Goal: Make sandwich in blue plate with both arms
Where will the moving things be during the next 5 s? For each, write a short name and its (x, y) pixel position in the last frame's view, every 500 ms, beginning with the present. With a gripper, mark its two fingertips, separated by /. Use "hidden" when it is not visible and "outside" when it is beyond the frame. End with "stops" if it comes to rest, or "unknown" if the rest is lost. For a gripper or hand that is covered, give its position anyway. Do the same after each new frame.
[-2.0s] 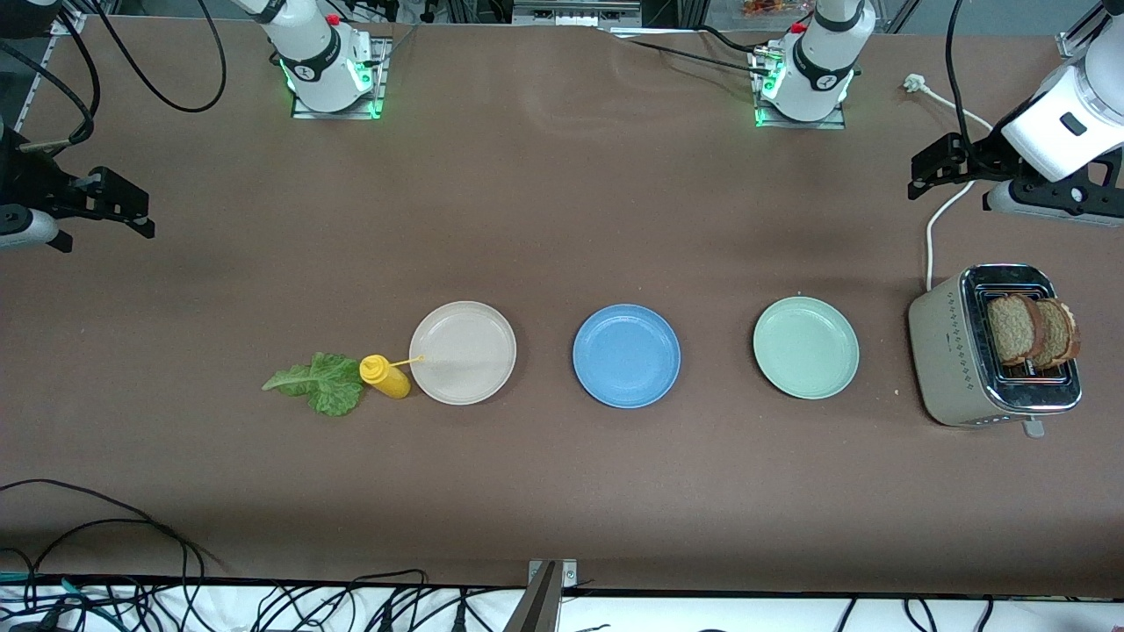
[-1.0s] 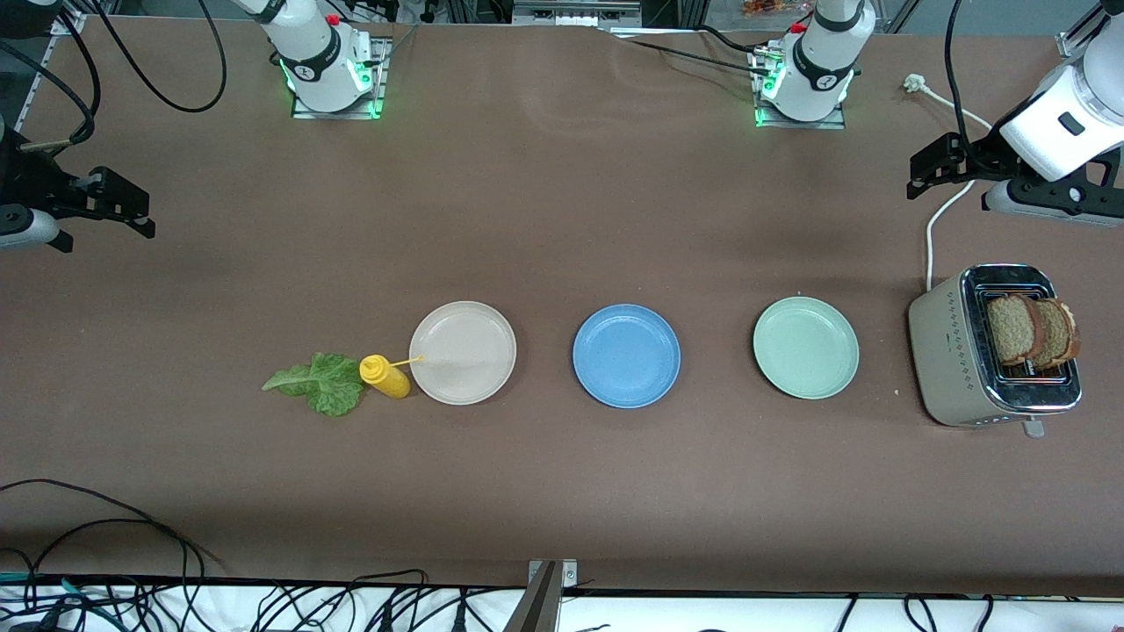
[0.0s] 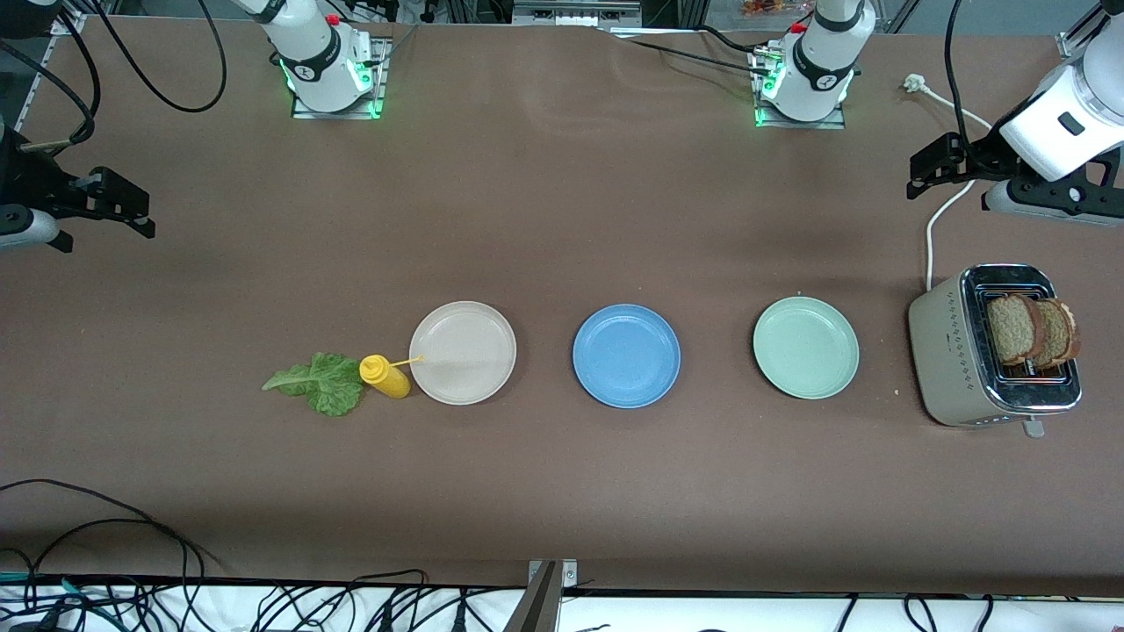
robot's left gripper: (911, 192)/(980, 203) (910, 191)/(979, 202) (905, 199)/(974, 211) (907, 204)/(976, 217) (908, 204)/(977, 217) (914, 205)/(984, 217) (916, 206)/(986, 217) (934, 209)/(1003, 218) (933, 210)/(1002, 218) (925, 211)/(993, 220) (917, 221)/(984, 230)

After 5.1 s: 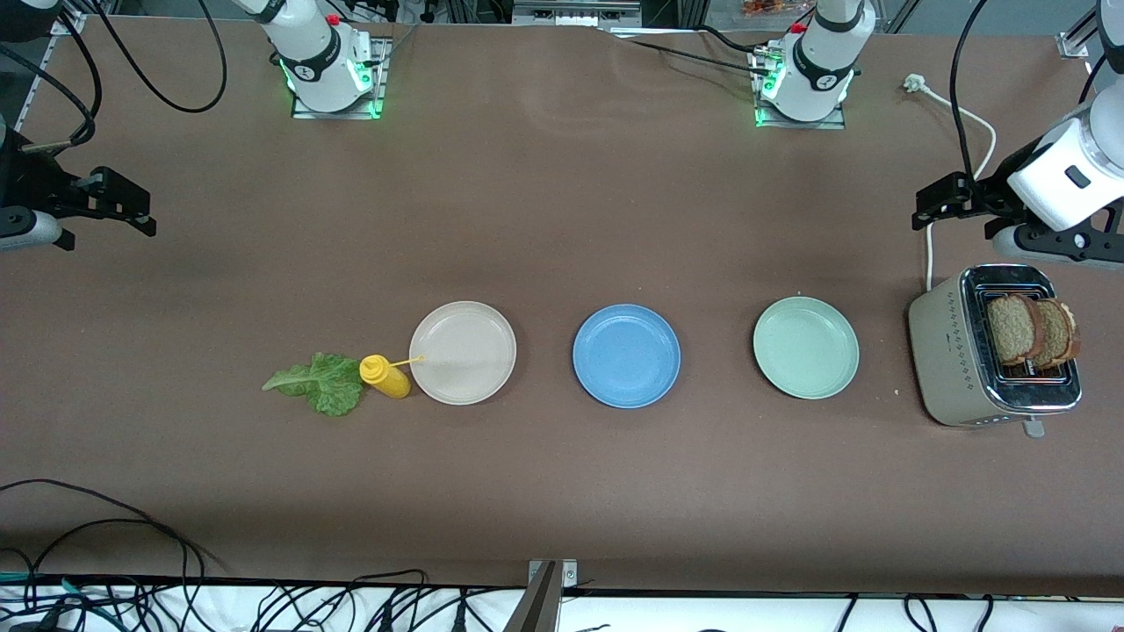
bread slice: (1013, 328) (1013, 328) (1013, 328) (1013, 328) (1013, 328) (1013, 328) (1013, 328) (1013, 328) (1013, 328) (1013, 325) (944, 313)
robot's left gripper: (917, 222)/(983, 231) (935, 236)/(1004, 248) (952, 240)/(1020, 251) (973, 254)/(1039, 266) (999, 282)/(1060, 289) (1016, 295)/(1074, 304) (1009, 312)/(1065, 319) (1016, 319)/(1058, 323) (1003, 323)/(1025, 326) (1014, 321)/(1021, 322) (1045, 287)/(1051, 288)

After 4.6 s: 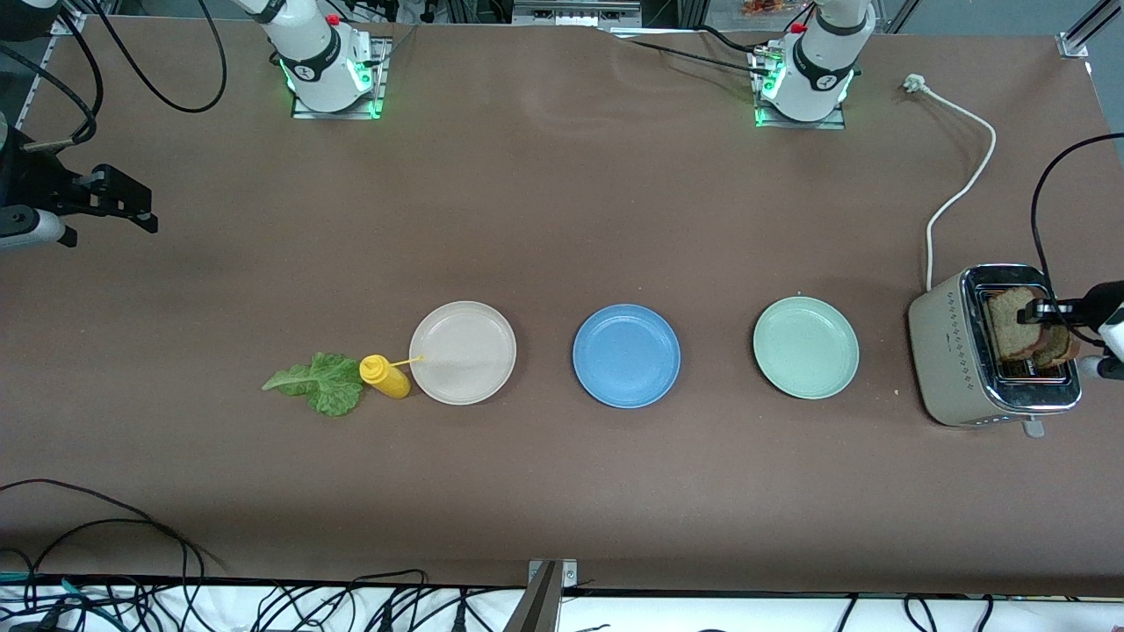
bread slice: (1013, 325) (925, 309) (837, 294) (759, 294) (692, 310) (624, 326) (618, 330) (621, 336) (626, 345) stops
robot's left gripper: (1020, 316)/(1027, 317) (1038, 284)/(1045, 285) (915, 282)/(921, 285) (724, 271)/(728, 274) (642, 321)/(645, 324) (630, 323)/(632, 326) (632, 325)/(634, 328) (638, 328)/(645, 336) (644, 328)/(665, 354) (678, 326)/(705, 356) (751, 289)/(796, 323)
robot's right gripper: (77, 239)/(151, 227) (76, 239)/(151, 227) (76, 239)/(151, 227) (76, 239)/(151, 227) (76, 239)/(151, 227) (77, 238)/(151, 226) (75, 238)/(149, 226) (75, 238)/(149, 226) (81, 243)/(154, 232) (92, 244)/(164, 232) (111, 268)/(179, 258)

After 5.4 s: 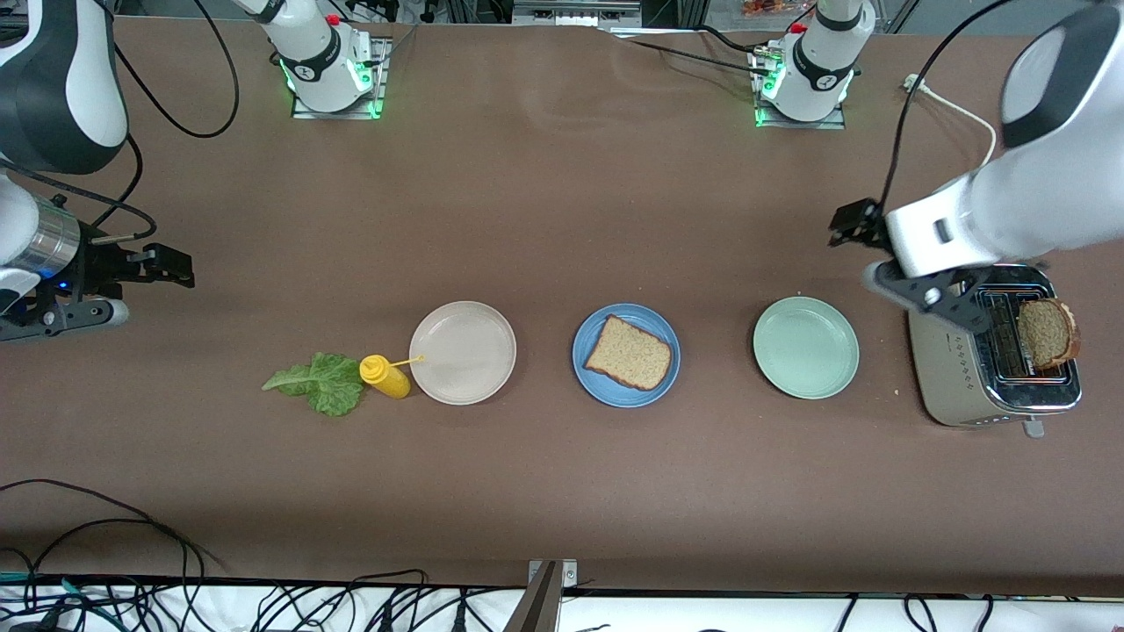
green lettuce leaf: (321, 383) (321, 383) (321, 383) (321, 383) (321, 383) (321, 383) (319, 382) (313, 380) (306, 378) (297, 361) (297, 334)
robot's left gripper: (835, 240)/(894, 271) (902, 207)/(973, 229) (926, 200)/(995, 215) stops
robot's right gripper: (121, 291)/(187, 281) (147, 321)/(209, 310) (202, 363)/(257, 349) (246, 384)/(298, 368) (267, 394)/(315, 378) (284, 399)/(331, 383) (295, 401)/(333, 386) (311, 398)/(318, 395) (299, 390)/(302, 388) (281, 363)/(283, 361) (280, 336)/(283, 335)

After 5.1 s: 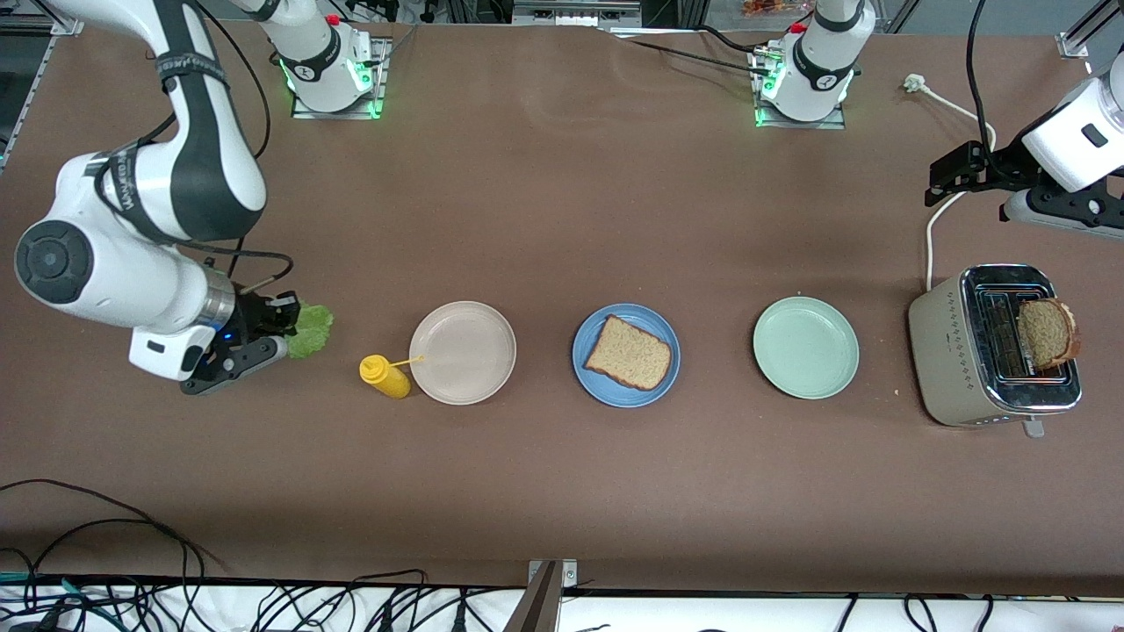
green lettuce leaf: (300, 330) (366, 316) (432, 308) (495, 311) (556, 320) (614, 338) (629, 347) (634, 351) (638, 353) stops
robot's right gripper: (284, 333)/(287, 332) (355, 311)/(358, 310) (429, 304)/(433, 303) (493, 310)/(496, 310) (547, 317)/(550, 318) (611, 332)/(613, 334) (622, 345)/(624, 346) (630, 348)/(632, 349) (623, 347)/(637, 353) (604, 343)/(645, 359) (569, 352)/(615, 364)

